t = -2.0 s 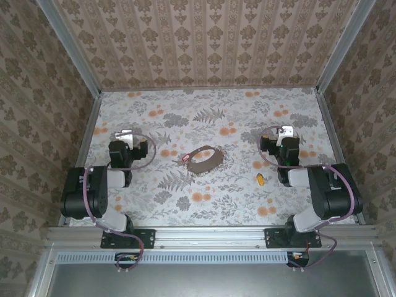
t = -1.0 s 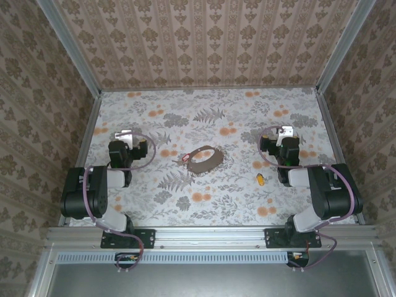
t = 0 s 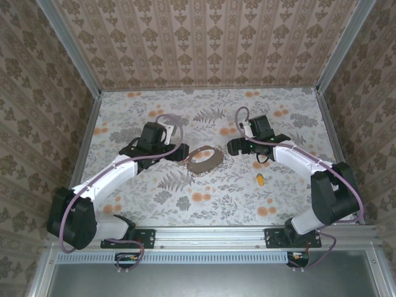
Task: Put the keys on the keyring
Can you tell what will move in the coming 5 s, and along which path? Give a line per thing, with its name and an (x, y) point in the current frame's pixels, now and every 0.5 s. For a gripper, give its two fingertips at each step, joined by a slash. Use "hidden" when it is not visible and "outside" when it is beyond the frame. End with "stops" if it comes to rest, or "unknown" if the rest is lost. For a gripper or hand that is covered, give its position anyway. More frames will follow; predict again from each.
metal keyring plate with rings: (205, 160) (205, 160) (205, 160) (205, 160) (205, 160) (205, 160) (205, 160) (205, 160) (205, 159) (202, 155) (189, 160)
key with red tag: (184, 159) (184, 159) (184, 159) hidden hidden (184, 159) (184, 159) hidden hidden hidden (184, 144)
robot's left gripper: (167, 145)/(186, 149) (174, 159)/(181, 160) (182, 156)/(187, 157) (186, 160)/(189, 161) (188, 161)/(188, 161) (182, 155)/(187, 156) (184, 157)/(188, 158) (187, 160)/(189, 160) (188, 159)/(188, 159) (189, 153)/(189, 153) (193, 146)/(193, 146)
robot's right gripper: (231, 147)/(249, 143) (227, 164)/(244, 160) (225, 160)/(241, 156) (226, 159)/(242, 156) (227, 156)/(243, 153) (227, 154)/(244, 150) (224, 156)/(242, 152) (224, 156)/(241, 152) (224, 156)/(241, 151) (223, 156)/(239, 150) (209, 169)/(222, 153)

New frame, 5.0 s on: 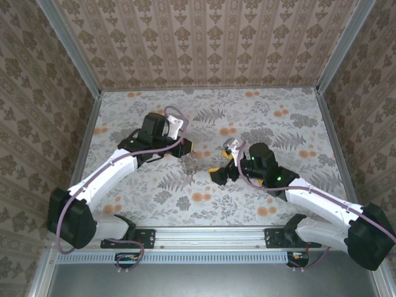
metal keyring plate with rings: (189, 160) (196, 157) (199, 157) (200, 158) (201, 158) (204, 158) (206, 162) (206, 166) stops
key with red tag: (184, 144) (195, 155) hidden hidden (196, 160) (200, 157) hidden hidden hidden hidden (200, 170)
robot's left gripper: (193, 146)/(193, 146) (197, 145)/(197, 145) (197, 145)/(197, 145) (199, 147)/(199, 147) (200, 147)/(200, 147) (188, 146)/(197, 156) (203, 157)/(206, 162) (204, 157)/(206, 161) (203, 156)/(207, 164) (203, 159)/(205, 166) (200, 155)/(202, 160)
robot's right gripper: (209, 169)/(222, 153) (204, 171)/(216, 152) (204, 167)/(218, 148) (200, 164)/(210, 146) (203, 157)/(204, 155) (204, 155)/(206, 153) (204, 157)/(205, 156) (205, 160)/(206, 159) (205, 165)/(206, 163) (205, 165)/(206, 163) (209, 167)/(210, 165)

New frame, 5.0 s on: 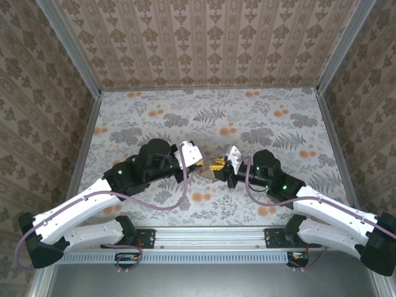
metal keyring plate with rings: (208, 168) (209, 165) (209, 165) (208, 164) (207, 163) (208, 168) (207, 170) (207, 172) (207, 174) (205, 178) (202, 181)
robot's left gripper: (200, 155)/(202, 160) (206, 158)/(209, 164) (213, 157)/(215, 162) (213, 158)/(213, 158) (206, 157)/(206, 157) (204, 154)/(204, 154) (204, 158)/(204, 158) (204, 162)/(204, 162) stops
robot's right gripper: (209, 167)/(210, 165) (208, 165)/(210, 162) (209, 164)/(210, 162) (209, 163)/(211, 161) (209, 163)/(211, 160) (208, 168)/(217, 153) (213, 167)/(219, 157) (211, 168)/(213, 162) (208, 168)/(210, 163) (206, 169)/(207, 165) (205, 170)/(205, 169)

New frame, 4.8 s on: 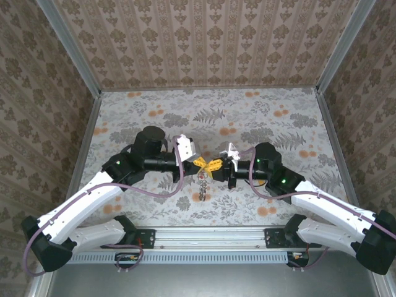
metal keyring plate with rings: (202, 183) (202, 178) (202, 182) (204, 185) (204, 181) (202, 177) (199, 172) (197, 168) (196, 166) (195, 164) (194, 163)
key with red tag: (201, 177) hidden hidden hidden hidden hidden hidden (190, 157) stops
robot's left gripper: (205, 165)/(205, 165) (206, 163)/(206, 163) (198, 158)/(199, 167) (203, 164)/(204, 171) (205, 172)/(205, 172) (199, 169)/(199, 169) (196, 163)/(196, 163) (190, 152)/(190, 152) (189, 147)/(189, 147) stops
robot's right gripper: (205, 170)/(205, 169) (204, 168)/(205, 168) (206, 169)/(206, 168) (206, 172)/(206, 171) (206, 173)/(206, 172) (220, 172)/(230, 154) (265, 163)/(282, 167) (261, 174)/(274, 179) (257, 175)/(265, 177) (257, 174)/(261, 175) (257, 174)/(260, 175)

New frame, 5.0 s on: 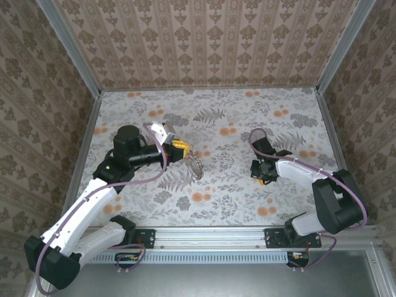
metal keyring plate with rings: (194, 163) (191, 159) (193, 165) (194, 164) (194, 164) (186, 174) (181, 167) (179, 167) (176, 167) stops
key with yellow tag: (260, 179) (260, 179) (260, 179) (241, 169) (220, 160) (202, 166) hidden hidden hidden hidden hidden
key with red tag: (189, 157) (189, 158) (192, 157) (192, 159) (192, 161) (186, 166) (178, 158) (176, 158) (174, 158) stops
robot's left gripper: (189, 147)/(189, 147) (190, 148)/(190, 148) (190, 149)/(190, 149) (190, 149)/(190, 149) (191, 153)/(191, 153) (185, 158)/(185, 158) (177, 152)/(177, 152) (171, 154)/(171, 154) (168, 151)/(168, 151) stops
robot's right gripper: (257, 174)/(260, 175) (256, 176)/(260, 176) (257, 176)/(260, 177) (254, 172)/(255, 172) (220, 161)/(221, 161) (205, 169)/(205, 168) (222, 178)/(222, 178) (221, 182)/(222, 181) (218, 182)/(225, 178) (220, 183)/(224, 181) (220, 176)/(220, 176)

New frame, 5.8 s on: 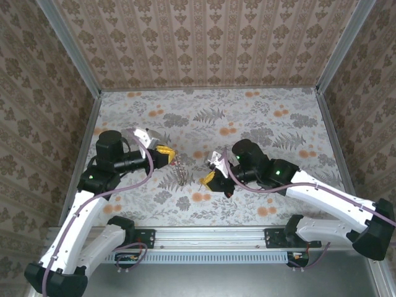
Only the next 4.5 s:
metal keyring plate with rings: (179, 170) (185, 175) (191, 181) (193, 182) (193, 179) (195, 179) (199, 181) (196, 183) (199, 182) (199, 181)
key with yellow tag: (202, 183) (200, 176) (198, 170) (198, 167) stops
key with red tag: (174, 162) (180, 168) (187, 174) (189, 178) hidden hidden hidden hidden hidden hidden
robot's left gripper: (174, 153)/(174, 153) (188, 160)/(188, 160) (189, 167)/(189, 167) (189, 169)/(189, 169) (191, 167)/(191, 167) (195, 169)/(195, 169) stops
robot's right gripper: (204, 183)/(204, 183) (193, 176)/(193, 175) (198, 171)/(198, 171) (199, 169)/(200, 168) (200, 173)/(200, 173) (200, 173)/(200, 172) (202, 170)/(202, 169) stops

